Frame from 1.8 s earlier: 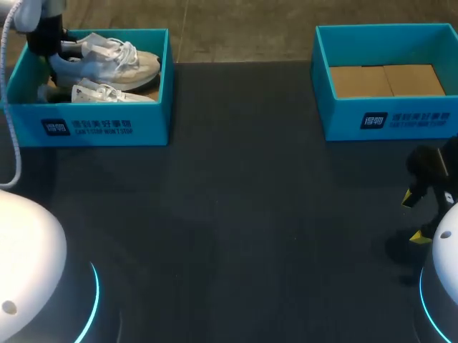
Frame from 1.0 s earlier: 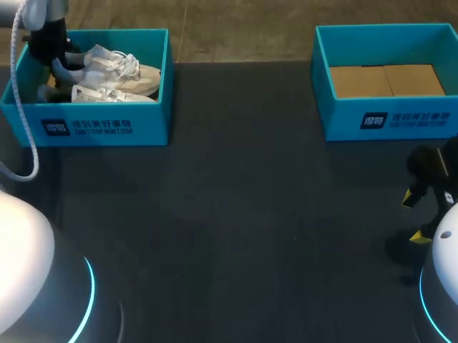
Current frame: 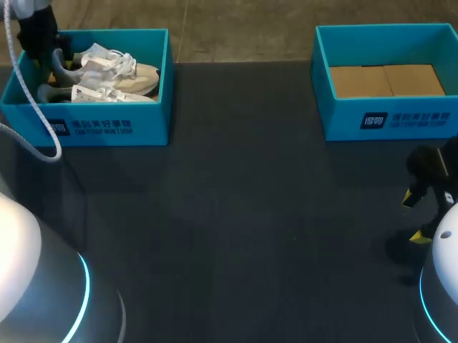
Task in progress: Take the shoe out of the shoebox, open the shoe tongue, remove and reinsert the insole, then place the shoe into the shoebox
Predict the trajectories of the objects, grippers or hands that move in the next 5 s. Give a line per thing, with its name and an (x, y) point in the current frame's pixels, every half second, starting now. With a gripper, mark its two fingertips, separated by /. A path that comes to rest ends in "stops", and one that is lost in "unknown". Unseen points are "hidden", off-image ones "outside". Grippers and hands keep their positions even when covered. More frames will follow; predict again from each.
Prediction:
robot's left gripper: (68, 66)/(42, 65) (62, 50)/(31, 50) (51, 46)/(18, 44) (46, 55)/(10, 51) (51, 91)/(14, 85) (48, 88)/(11, 86) (53, 90)/(17, 88) (56, 100)/(22, 97) (58, 107)/(28, 105) (58, 112)/(35, 110) (50, 117)/(40, 116)

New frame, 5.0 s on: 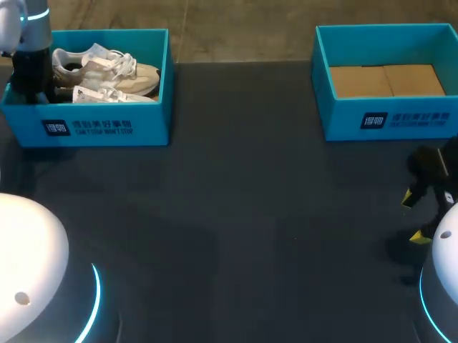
white sneaker with black logo: (97, 106) (98, 104) (92, 98) (84, 87) (77, 72) (69, 57) (67, 53) (69, 53) (61, 58) (79, 99) (91, 116)
robot's left gripper: (50, 117)/(40, 116) (51, 116)/(42, 115) (41, 107)/(33, 107) (35, 100)/(27, 100) (22, 81)/(14, 82) (8, 64)/outside (1, 57)/outside (4, 59)/outside outside (11, 106)/(0, 106) (18, 119)/(7, 120)

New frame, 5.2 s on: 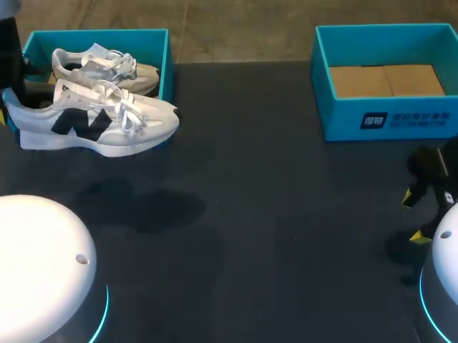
white sneaker with black logo: (93, 119) (130, 177) (168, 211) (179, 216) (207, 233) (227, 239) (244, 241) (258, 242) stops
robot's left gripper: (17, 121)/(7, 122) (54, 181)/(44, 182) (96, 216)/(87, 217) (104, 219)/(94, 220) (135, 237)/(126, 238) (162, 239)/(153, 240) (185, 240)/(177, 240) (191, 241)/(184, 242) (197, 246)/(179, 248) (211, 242)/(170, 247) (185, 220)/(140, 231)

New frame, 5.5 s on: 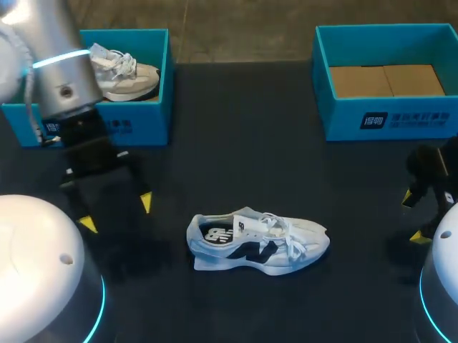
robot's left gripper: (144, 213)/(98, 231) (132, 218)/(90, 243) (115, 222)/(83, 258) (107, 218)/(89, 259) (111, 223)/(105, 263) (117, 219)/(110, 256) (130, 231)/(126, 268) (148, 231)/(145, 267) (145, 227)/(143, 263) (161, 225)/(158, 260) (172, 223)/(170, 257)

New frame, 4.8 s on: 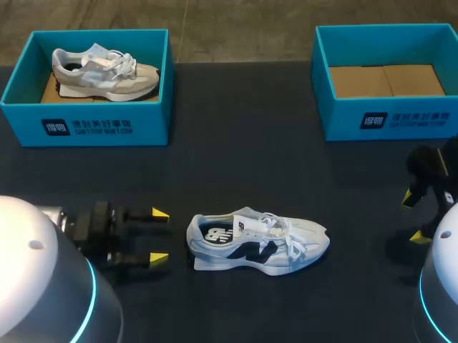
robot's left gripper: (167, 222)/(166, 256) (179, 224)/(177, 259) (189, 225)/(188, 258) (196, 225)/(195, 258) (207, 228)/(206, 261) (217, 229)/(215, 262) (223, 231)/(221, 263) stops
robot's right gripper: (414, 240)/(406, 208) (414, 240)/(406, 208) (414, 240)/(406, 208) (414, 240)/(406, 208) (414, 240)/(406, 208) (414, 240)/(406, 208) (414, 240)/(406, 208) (414, 240)/(406, 208) (416, 239)/(408, 206) (384, 223)/(386, 194) (365, 213)/(380, 190)

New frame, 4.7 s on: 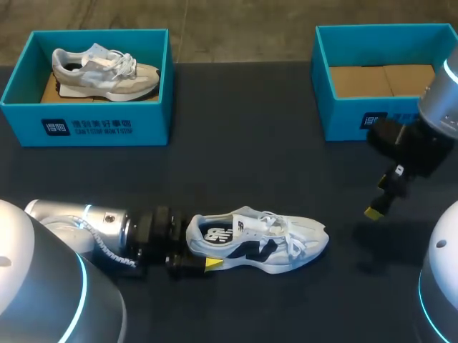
robot's right gripper: (371, 216)/(381, 191) (348, 215)/(371, 196) (309, 219)/(343, 205) (304, 220)/(339, 205) (277, 229)/(318, 219) (259, 225)/(300, 216) (246, 227)/(289, 221) (231, 225)/(273, 219) (229, 229)/(270, 221) (230, 235)/(270, 226) (237, 234)/(276, 222)

